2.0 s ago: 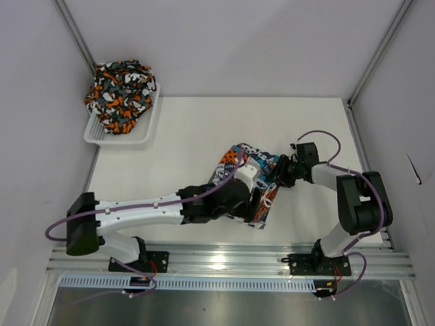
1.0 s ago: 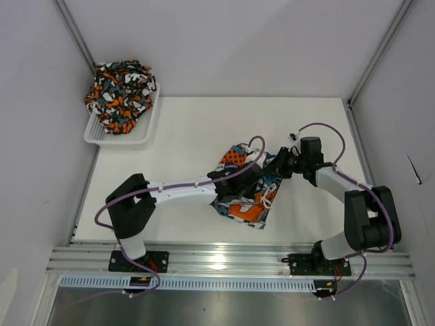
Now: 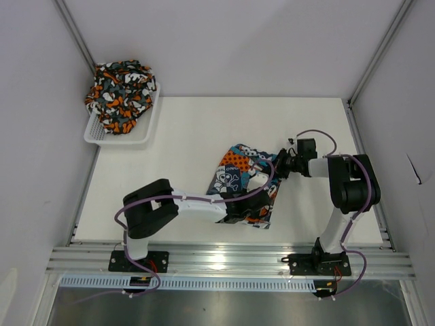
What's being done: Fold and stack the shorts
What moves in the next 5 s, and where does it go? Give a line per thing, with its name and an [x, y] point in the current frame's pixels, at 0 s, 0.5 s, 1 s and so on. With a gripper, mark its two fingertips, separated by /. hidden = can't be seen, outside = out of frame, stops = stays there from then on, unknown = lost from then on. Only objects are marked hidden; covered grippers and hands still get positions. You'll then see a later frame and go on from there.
blue skull-print patchwork shorts: [245, 186] [247, 186] [247, 186] [249, 188] [251, 191] [251, 192] [251, 192] [251, 192] [251, 192] [253, 183] [255, 171]
robot's left gripper: [258, 208]/[259, 209] [235, 174]/[250, 177] [244, 188]/[244, 189] [249, 202]/[249, 202] [252, 206]/[255, 206] [221, 179]/[237, 179] [191, 184]/[208, 184] [179, 190]/[196, 190] [177, 194]/[194, 194] stops
robot's right gripper: [262, 171]/[262, 171] [263, 150]/[266, 152] [243, 160]/[243, 160] [242, 155]/[242, 155] [235, 145]/[240, 148] [258, 146]/[272, 158] [244, 212]/[257, 227] [245, 221]/[259, 235] [244, 217]/[253, 227] [271, 215]/[271, 215] [288, 185]/[288, 185]

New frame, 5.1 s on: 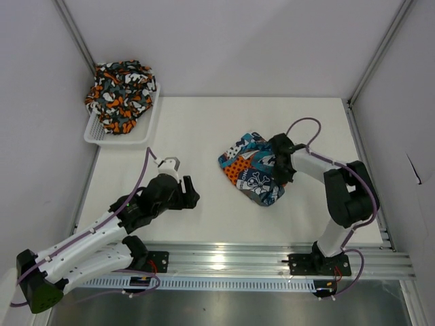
blue skull-print patchwork shorts: [256, 168] [245, 178] [252, 172] [255, 167] [254, 167] [254, 168] [253, 168] [248, 169] [232, 178] [210, 185] [181, 191]
robot's left gripper: [180, 195]/[198, 195] [180, 194]/[197, 194] [182, 193]/[200, 193] [182, 193]/[200, 192] [200, 169]/[221, 167] [217, 159]/[237, 157] [215, 159]/[232, 156] [222, 160]/[222, 160] [205, 171]/[205, 171] [162, 180]/[180, 172] [150, 178]/[169, 168]
robot's right gripper: [278, 183]/[278, 183] [271, 201]/[271, 201] [294, 181]/[294, 182] [288, 160]/[303, 163] [278, 147]/[297, 153] [269, 157]/[288, 161] [271, 158]/[284, 159] [265, 160]/[278, 160] [249, 165]/[261, 163] [219, 177]/[231, 174] [196, 187]/[207, 184]

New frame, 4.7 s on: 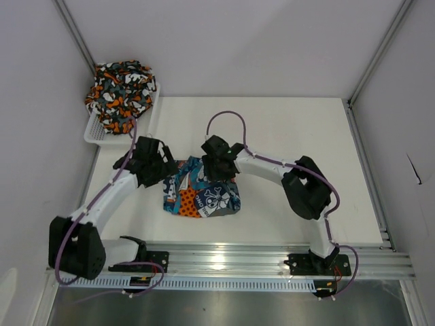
blue skull-print patchwork shorts: [201, 188] [170, 193] [162, 197] [164, 197] [165, 197] [163, 198] [148, 200] [138, 202] [131, 204] stops
robot's left gripper: [158, 181]/[177, 172] [146, 180]/[166, 170] [141, 180]/[161, 169] [154, 186]/[173, 177] [173, 185]/[193, 179] [176, 187]/[195, 182] [161, 189]/[179, 182] [140, 194]/[158, 184] [130, 177]/[151, 163] [112, 125]/[125, 104] [129, 117]/[132, 97]
robot's right gripper: [211, 182]/[223, 179] [181, 188]/[192, 185] [189, 187]/[201, 186] [212, 185]/[232, 185] [248, 157]/[271, 161] [261, 155]/[283, 160] [261, 155]/[282, 160] [260, 161]/[281, 165] [262, 165]/[282, 169] stops

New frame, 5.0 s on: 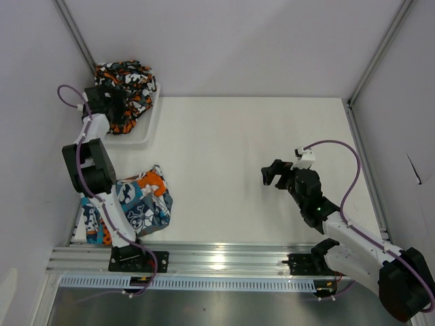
orange and grey camouflage shorts: [121, 95] [122, 94] [124, 92] [140, 81] [176, 123] [210, 160] [203, 91] [193, 143] [181, 164] [178, 175] [174, 177]
robot's left gripper: [128, 115]/[130, 95] [120, 103]/[119, 90] [123, 85]/[123, 85] [140, 42]/[140, 42] [151, 54]/[151, 54] [217, 104]/[217, 104] [190, 51]/[190, 51] [188, 157]/[188, 157] [157, 151]/[157, 151] [151, 175]/[151, 175] [145, 185]/[145, 185]
robot's right gripper: [263, 168]/[283, 169] [263, 168]/[283, 169] [262, 169]/[283, 169] [260, 170]/[281, 169] [266, 166]/[288, 167] [280, 163]/[301, 168] [280, 163]/[302, 168] [266, 171]/[286, 172] [241, 154]/[256, 152] [225, 156]/[237, 157] [219, 140]/[231, 143]

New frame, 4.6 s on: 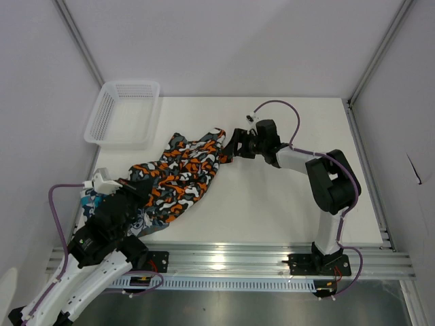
orange and grey camouflage shorts: [178, 177] [173, 177] [173, 178] [187, 178] [212, 175] [229, 182] [228, 183] stops
robot's left gripper: [151, 178]/[151, 178] [144, 185]/[144, 185] [143, 187]/[143, 187] [144, 186]/[144, 186] [160, 160]/[160, 160] [170, 154]/[170, 154] [169, 151]/[169, 151] [179, 146]/[182, 143] [176, 139]/[183, 133] [167, 143]/[182, 133] [149, 153]/[166, 141]
robot's right gripper: [223, 152]/[235, 153] [219, 139]/[230, 142] [215, 138]/[220, 139] [233, 144]/[233, 144] [283, 142]/[283, 142] [298, 172]/[298, 172] [297, 171]/[297, 171] [295, 163]/[306, 168] [292, 175]/[300, 180] [289, 170]/[296, 175] [285, 176]/[294, 181]

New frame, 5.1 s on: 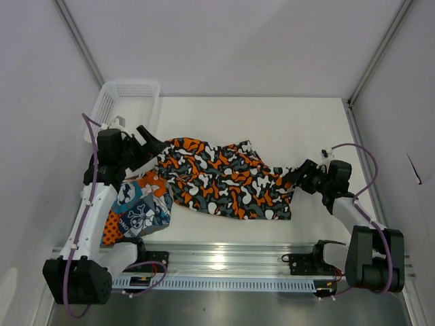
orange and grey camouflage shorts: [226, 181] [226, 181] [226, 179] [226, 179] [226, 179] [228, 179] [231, 180] [232, 182] [231, 164] [233, 144] [237, 155]
robot's left gripper: [148, 157]/[165, 145] [150, 172]/[165, 160] [154, 171]/[164, 162] [162, 165]/[167, 159] [167, 150]/[167, 150] [168, 145]/[168, 145] [170, 163]/[175, 159] [174, 173]/[178, 169] [175, 157]/[175, 157] [148, 98]/[148, 98] [143, 115]/[143, 115]
robot's right gripper: [285, 176]/[294, 181] [281, 180]/[287, 184] [286, 178]/[286, 178] [286, 178]/[286, 178] [293, 173]/[293, 173] [297, 170]/[297, 170] [299, 170]/[299, 170] [298, 171]/[298, 171] [301, 158]/[301, 158] [333, 115]/[333, 115] [342, 123]/[342, 123]

